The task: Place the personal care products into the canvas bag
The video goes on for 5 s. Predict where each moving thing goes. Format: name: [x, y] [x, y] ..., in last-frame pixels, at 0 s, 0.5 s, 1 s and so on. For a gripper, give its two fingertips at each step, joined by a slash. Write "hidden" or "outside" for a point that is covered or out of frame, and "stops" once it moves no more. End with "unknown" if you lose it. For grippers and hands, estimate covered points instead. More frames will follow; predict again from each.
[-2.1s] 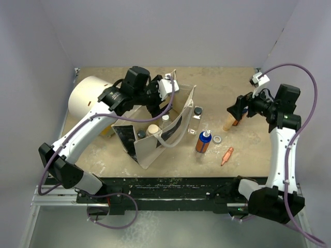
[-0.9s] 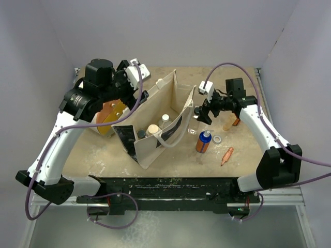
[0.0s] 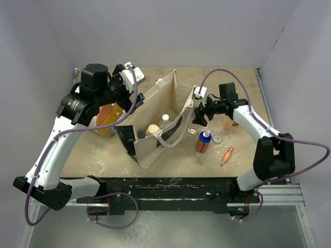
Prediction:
clear square bottle with dark cap: [195, 121] [198, 123] [204, 98] [205, 76] [176, 85] [168, 97] [169, 101] [172, 101] [174, 103] [175, 106] [176, 106]
robot's left gripper: [130, 83]/[143, 102] [130, 86]/[143, 104] [124, 87]/[138, 104] [125, 90]/[138, 106] [132, 95]/[142, 109] [138, 98]/[145, 108] [134, 95]/[143, 109] [125, 106]/[130, 127] [131, 114]/[128, 134] [140, 127]/[137, 137] [137, 133]/[136, 136]
robot's right gripper: [192, 122]/[197, 109] [194, 122]/[199, 110] [202, 102]/[209, 87] [201, 78]/[210, 59] [170, 85]/[173, 64] [165, 102]/[162, 83] [167, 107]/[163, 89] [169, 105]/[166, 87] [171, 108]/[168, 90] [173, 111]/[169, 93] [175, 111]/[171, 93]

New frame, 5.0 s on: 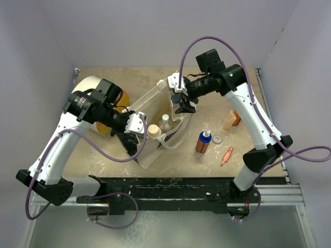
clear square bottle with dark cap: [176, 106] [175, 104] [172, 103] [170, 101] [169, 100] [170, 107] [169, 110] [168, 113] [167, 114] [168, 117] [168, 118]
robot's left gripper: [137, 134]/[136, 136] [132, 137]/[132, 137] [129, 138]/[129, 138] [124, 137]/[124, 137] [122, 138]/[121, 142] [126, 133]/[123, 149] [129, 131]/[127, 147] [130, 130]/[128, 144] [131, 119]/[130, 135] [129, 101]/[135, 117] [134, 108]/[137, 115]
robot's right gripper: [175, 111]/[171, 93] [174, 110]/[169, 92] [169, 109]/[164, 91] [170, 106]/[164, 89] [169, 105]/[164, 87] [171, 111]/[164, 96] [171, 115]/[162, 100] [167, 118]/[158, 104] [168, 122]/[159, 108] [170, 125]/[160, 112] [170, 125]/[160, 113]

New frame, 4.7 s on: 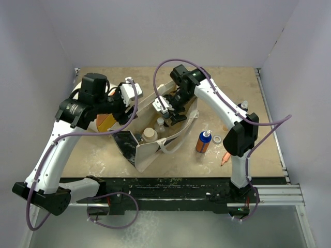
robot's left gripper: [131, 102]/[138, 116] [135, 111]/[136, 112] stops
robot's right gripper: [170, 125]/[161, 112] [170, 125]/[160, 113] [170, 126]/[161, 114] [170, 126]/[161, 114] [169, 126]/[161, 114] [169, 125]/[161, 113] [168, 123]/[160, 108] [168, 121]/[158, 105] [168, 121]/[158, 103] [165, 120]/[157, 101] [169, 114]/[163, 92]

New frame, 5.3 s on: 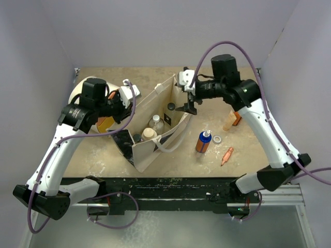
orange and blue pump bottle: [203, 142] [203, 142] [203, 142] [203, 142] [203, 142] [203, 142] [203, 142] [203, 141] [203, 141] [205, 140] [205, 131]
robot's left gripper: [134, 111]/[135, 112] [132, 108]/[138, 118] [130, 105]/[139, 120] [125, 96]/[137, 115] [125, 96]/[136, 114] [124, 96]/[136, 114] [124, 96]/[136, 115] [124, 96]/[136, 115] [124, 97]/[135, 116] [123, 96]/[135, 115] [124, 93]/[136, 111]
robot's right gripper: [176, 108]/[176, 85] [216, 95]/[232, 78] [221, 114]/[234, 98] [206, 137]/[211, 120] [205, 136]/[207, 126] [205, 133]/[206, 128] [205, 134]/[207, 128] [205, 135]/[207, 128] [205, 133]/[206, 129] [207, 132]/[208, 129] [208, 123]/[209, 119]

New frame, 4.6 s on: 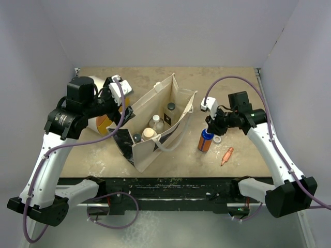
orange and blue pump bottle: [206, 140] [207, 129] [204, 115] [201, 100] [193, 91] [180, 93] [176, 97] [178, 95] [177, 98] [174, 97] [174, 95]
robot's left gripper: [123, 96]/[135, 114] [124, 91]/[136, 109] [126, 87]/[138, 106] [128, 87]/[139, 105] [129, 88]/[140, 106] [132, 91]/[141, 109] [134, 96]/[142, 111] [136, 100]/[142, 113] [136, 101]/[142, 113] [137, 103]/[142, 112] [138, 104]/[142, 111]
robot's right gripper: [207, 131]/[209, 127] [208, 120]/[210, 117] [209, 105]/[211, 101] [201, 85]/[204, 80] [196, 72]/[199, 67] [177, 75]/[179, 71] [171, 82]/[174, 78] [176, 79]/[178, 76] [173, 85]/[176, 81] [170, 83]/[171, 79] [170, 79]/[172, 75]

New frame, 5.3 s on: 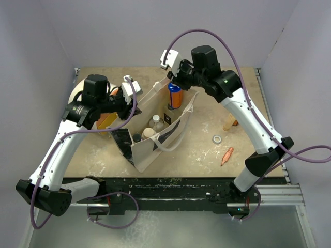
orange and blue pump bottle: [175, 95] [178, 94] [179, 94] [180, 129] [172, 138] [165, 138] [165, 140] [166, 141] [165, 141] stops
canvas bag: [153, 124] [153, 124] [153, 124] [158, 129] [158, 129] [158, 128] [160, 129] [164, 131] [162, 130] [160, 129] [159, 128]
robot's left gripper: [138, 104]/[142, 111] [138, 104]/[142, 111] [141, 96]/[144, 104] [168, 95]/[171, 105] [171, 104]/[174, 115] [164, 124]/[160, 139] [163, 145]/[155, 159] [164, 154]/[158, 166] [163, 149]/[158, 161] [157, 137]/[153, 151] [150, 131]/[148, 146]
robot's right gripper: [173, 80]/[175, 76] [179, 77]/[182, 73] [180, 76]/[181, 73] [181, 73]/[181, 73] [188, 76]/[190, 74] [183, 118]/[184, 107] [178, 133]/[179, 123] [181, 138]/[182, 124] [175, 140]/[178, 122] [172, 146]/[175, 128] [171, 136]/[172, 133]

